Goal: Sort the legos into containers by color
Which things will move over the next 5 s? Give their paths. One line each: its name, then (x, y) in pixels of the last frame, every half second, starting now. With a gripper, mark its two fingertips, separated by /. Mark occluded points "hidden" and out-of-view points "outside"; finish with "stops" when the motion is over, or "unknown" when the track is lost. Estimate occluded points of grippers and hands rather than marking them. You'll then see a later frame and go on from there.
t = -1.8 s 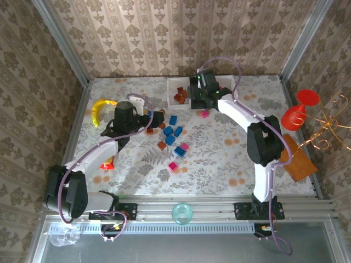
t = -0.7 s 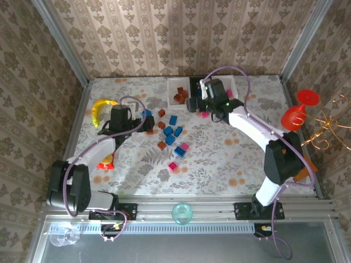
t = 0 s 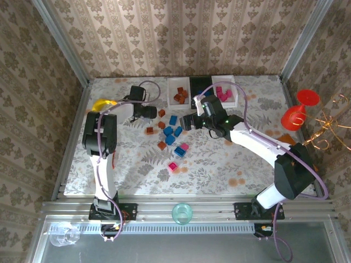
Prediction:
blue lego brick: (178, 131) (178, 131) (178, 131) (178, 131) hidden hidden hidden hidden hidden hidden (202, 90)
robot's left gripper: (140, 113)/(153, 114) (143, 112)/(151, 113) (176, 89)/(184, 91) (193, 84)/(201, 88) (185, 86)/(198, 92) (142, 111)/(157, 112) (138, 119)/(153, 120) (140, 118)/(154, 119) (153, 119)/(167, 122) (155, 119)/(170, 122) (152, 119)/(168, 122)
robot's right gripper: (183, 120)/(200, 114) (185, 121)/(203, 115) (207, 120)/(226, 117) (209, 122)/(228, 120) (204, 127)/(223, 125) (179, 133)/(191, 128) (174, 129)/(184, 124) (181, 130)/(188, 126) (196, 96)/(204, 96) (193, 82)/(205, 82) (192, 97)/(211, 93)

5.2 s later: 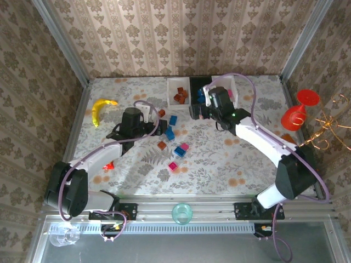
blue lego brick: (180, 152) (180, 152) (180, 152) (180, 152) hidden hidden hidden hidden hidden (206, 91) (206, 91)
robot's left gripper: (149, 119)/(165, 122) (150, 125)/(166, 128) (145, 126)/(161, 128) (144, 125)/(160, 127) (143, 125)/(159, 128) (151, 127)/(165, 130) (163, 124)/(177, 130) (163, 124)/(178, 131) (157, 126)/(173, 132) (146, 127)/(161, 129) (133, 129)/(147, 128)
robot's right gripper: (193, 108)/(212, 103) (186, 137)/(203, 129) (179, 156)/(190, 147) (179, 158)/(187, 152) (175, 152)/(180, 149) (188, 124)/(193, 122) (199, 90)/(204, 90) (197, 86)/(205, 87) (197, 101)/(210, 101) (177, 134)/(190, 127) (166, 136)/(176, 130)

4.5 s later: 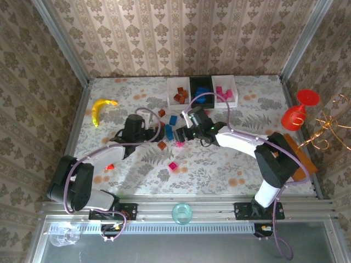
blue lego brick: (170, 135) hidden hidden hidden hidden (196, 90) (195, 89) (195, 89) (195, 89) (195, 89) hidden
blue lego brick: (167, 129) (167, 129) (167, 129) (167, 129) hidden (167, 129) (167, 129) (168, 129) (175, 125) (184, 107) (199, 85)
robot's left gripper: (146, 127)/(162, 129) (133, 130)/(147, 128) (136, 129)/(150, 128) (157, 126)/(170, 129) (158, 122)/(172, 124) (154, 123)/(169, 126) (160, 130)/(172, 132) (163, 130)/(174, 133) (171, 132)/(176, 134) (181, 109)/(186, 111) (198, 85)/(203, 87)
robot's right gripper: (177, 134)/(191, 127) (166, 136)/(176, 130) (173, 135)/(178, 132) (201, 105)/(206, 105) (194, 81)/(204, 82) (187, 109)/(201, 107) (193, 120)/(209, 117) (202, 119)/(218, 117) (203, 121)/(219, 120) (210, 122)/(226, 122) (215, 121)/(232, 123)

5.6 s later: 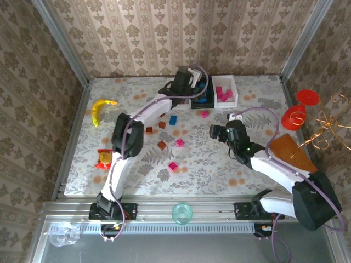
pink lego brick: (205, 114) (205, 114) hidden hidden hidden hidden hidden hidden hidden (224, 88) (224, 88)
robot's left gripper: (193, 87)/(203, 91) (165, 106)/(178, 109) (158, 125)/(171, 128) (164, 126)/(176, 131) (165, 127)/(176, 131) (168, 128)/(179, 132) (171, 129)/(182, 134) (172, 129)/(183, 135) (167, 129)/(179, 134) (146, 129)/(158, 129) (142, 135)/(155, 136)
robot's right gripper: (214, 126)/(232, 128) (201, 126)/(218, 124) (196, 120)/(213, 117) (198, 116)/(210, 114) (200, 116)/(206, 115) (205, 111)/(210, 110) (219, 83)/(225, 83) (224, 81)/(232, 82) (212, 88)/(224, 88) (184, 132)/(199, 126) (176, 146)/(187, 140)

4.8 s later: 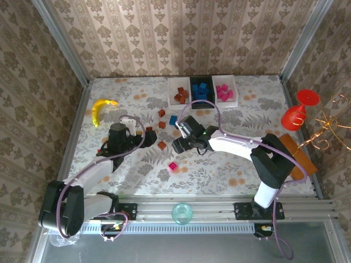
robot's left gripper: (142, 132)/(155, 132) (142, 135)/(155, 135) (149, 136)/(162, 138) (165, 119)/(180, 124) (167, 122)/(182, 127) (157, 127)/(173, 132) (137, 142)/(152, 143) (132, 149)/(147, 149) (133, 149)/(147, 148) (148, 135)/(162, 136) (164, 123)/(177, 126)
robot's right gripper: (177, 145)/(190, 138) (175, 146)/(183, 141) (181, 138)/(187, 135) (212, 101)/(219, 100) (225, 84)/(232, 85) (218, 89)/(231, 90) (179, 141)/(193, 134) (166, 170)/(177, 160) (168, 167)/(173, 162) (189, 128)/(194, 126) (221, 90)/(228, 91)

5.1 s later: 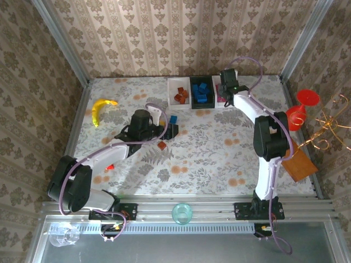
blue lego brick: (173, 120) (173, 120) (173, 120) (173, 120) (173, 120) hidden hidden hidden hidden hidden (198, 88)
robot's left gripper: (165, 123)/(178, 127) (164, 123)/(177, 127) (146, 125)/(160, 125) (143, 126)/(157, 124) (143, 125)/(157, 123) (144, 125)/(158, 124) (148, 124)/(161, 124) (164, 126)/(177, 131) (164, 126)/(177, 131) (152, 126)/(167, 129) (144, 126)/(160, 127)
robot's right gripper: (224, 89)/(230, 90) (227, 86)/(237, 86) (195, 106)/(210, 103) (174, 117)/(188, 114) (170, 116)/(182, 114) (173, 120)/(182, 119) (184, 126)/(190, 125) (203, 94)/(209, 94) (196, 81)/(203, 82) (198, 93)/(209, 94) (198, 116)/(213, 115)

